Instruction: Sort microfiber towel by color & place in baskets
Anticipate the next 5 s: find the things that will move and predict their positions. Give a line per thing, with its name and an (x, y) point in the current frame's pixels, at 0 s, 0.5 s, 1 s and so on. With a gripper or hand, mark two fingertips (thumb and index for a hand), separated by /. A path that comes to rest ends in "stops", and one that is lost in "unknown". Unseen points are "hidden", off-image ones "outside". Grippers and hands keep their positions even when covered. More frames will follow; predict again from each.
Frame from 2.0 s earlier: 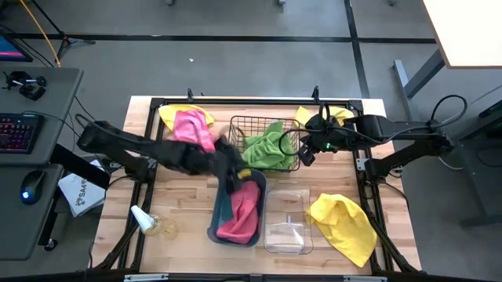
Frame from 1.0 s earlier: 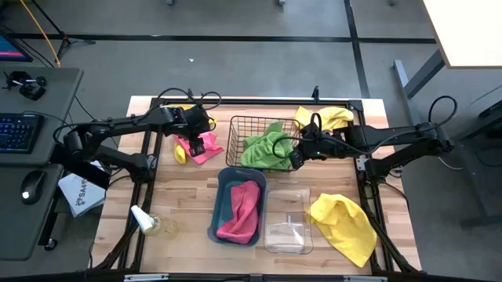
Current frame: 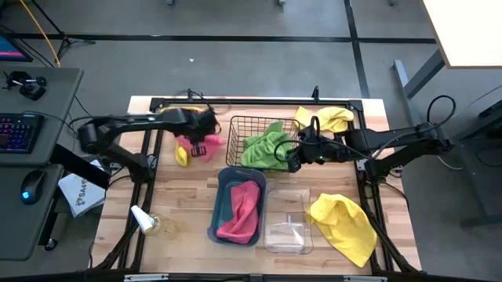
pink microfiber towel: (200, 142) (209, 99) (223, 140) (237, 180) (241, 196) (240, 208) (238, 211) (237, 209) (237, 205) stops
robot's left gripper: (199, 136)/(199, 137) (196, 91)/(196, 91) (215, 158)/(215, 158) (232, 181)/(232, 181) (236, 191)/(236, 191) (228, 192)/(228, 192) (237, 200)/(237, 200) (233, 196)/(233, 198) (220, 181)/(218, 192) (192, 145)/(197, 154) (190, 138)/(196, 144)

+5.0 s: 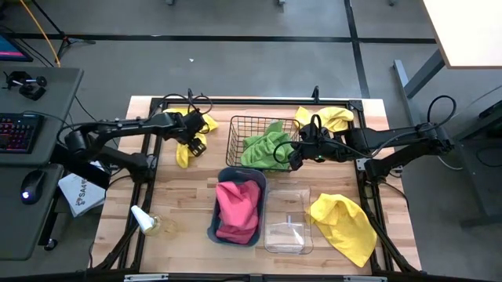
yellow microfiber towel: (189, 133) (199, 131) (217, 124) (245, 128) (265, 147) (276, 152) (288, 156) (286, 183) (281, 211) (284, 215) (287, 219)
robot's left gripper: (190, 138)/(196, 144) (195, 152)/(196, 153) (206, 110)/(206, 110) (242, 125)/(242, 125) (257, 130)/(257, 130) (261, 126)/(261, 133) (217, 103)/(220, 114) (217, 116)/(219, 125) (218, 121)/(220, 129) stops
robot's right gripper: (291, 146)/(291, 146) (292, 148)/(292, 148) (277, 144)/(277, 143) (263, 139)/(267, 126) (264, 142)/(269, 125) (266, 137)/(266, 135) (292, 138)/(292, 138) (281, 214)/(281, 214) (289, 212)/(289, 212) (282, 210)/(282, 210) (289, 214)/(289, 214)

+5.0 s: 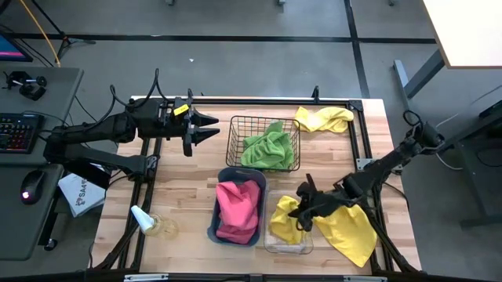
yellow microfiber towel: (344, 226) (344, 226) (344, 226) (344, 226) (345, 226) (345, 226) (347, 210) (294, 173) (282, 200) (282, 213) (285, 215)
robot's right gripper: (289, 214)/(289, 214) (290, 213)/(290, 213) (285, 220)/(285, 217) (295, 221)/(295, 204) (340, 210)/(344, 193) (341, 207)/(349, 193) (345, 197)/(346, 196) (307, 156)/(307, 156) (289, 205)/(289, 205) (287, 217)/(287, 217) (278, 224)/(278, 224)

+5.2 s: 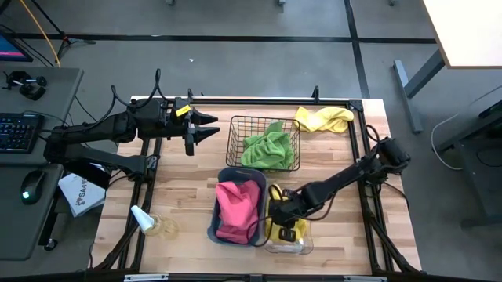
pale yellow microfiber towel: (324, 119) (324, 119) (324, 119) (324, 119) (322, 119) (317, 116) (311, 112) (299, 146) (283, 208) (289, 219) (286, 215)
robot's left gripper: (217, 120)/(219, 128) (217, 122)/(219, 131) (216, 122)/(218, 131) (213, 128)/(215, 137) (205, 116)/(210, 123) (202, 109)/(208, 116) (200, 107)/(205, 115) (207, 91)/(212, 100) (215, 90)/(219, 99) (217, 90)/(221, 99) (215, 86)/(219, 95)
robot's right gripper: (279, 222)/(279, 221) (293, 227)/(293, 211) (292, 179)/(299, 162) (315, 131)/(331, 128) (316, 115)/(327, 123) (318, 123)/(329, 130) (317, 125)/(318, 125) (305, 121)/(305, 121) (289, 197)/(289, 197) (293, 214)/(293, 214) (286, 206)/(286, 206)

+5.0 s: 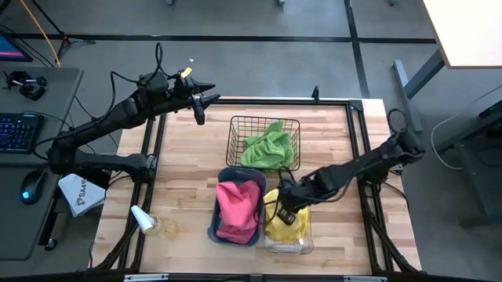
robot's left gripper: (215, 86)/(219, 95) (216, 87)/(220, 96) (215, 86)/(219, 94) (226, 122)/(226, 124) (209, 145)/(209, 145) (202, 151)/(202, 151) (203, 157)/(203, 157) stops
robot's right gripper: (286, 206)/(286, 206) (286, 213)/(286, 211) (294, 211)/(298, 198) (291, 160)/(298, 149) (274, 137)/(275, 136) (271, 146)/(271, 146) (283, 166)/(283, 165) (305, 166)/(305, 165) (310, 162)/(310, 162) (306, 175)/(306, 175) (309, 179)/(309, 179)

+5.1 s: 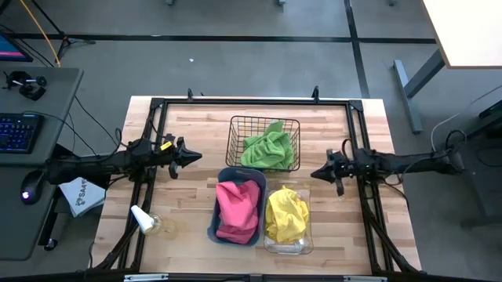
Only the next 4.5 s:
human hand: outside outside outside outside outside outside outside outside (1, 203)/(19, 187) (9, 198)/(28, 179)
robot's left gripper: (202, 156)/(202, 156) (192, 148)/(192, 148) stops
robot's right gripper: (310, 177)/(310, 177) (318, 167)/(318, 167) stops

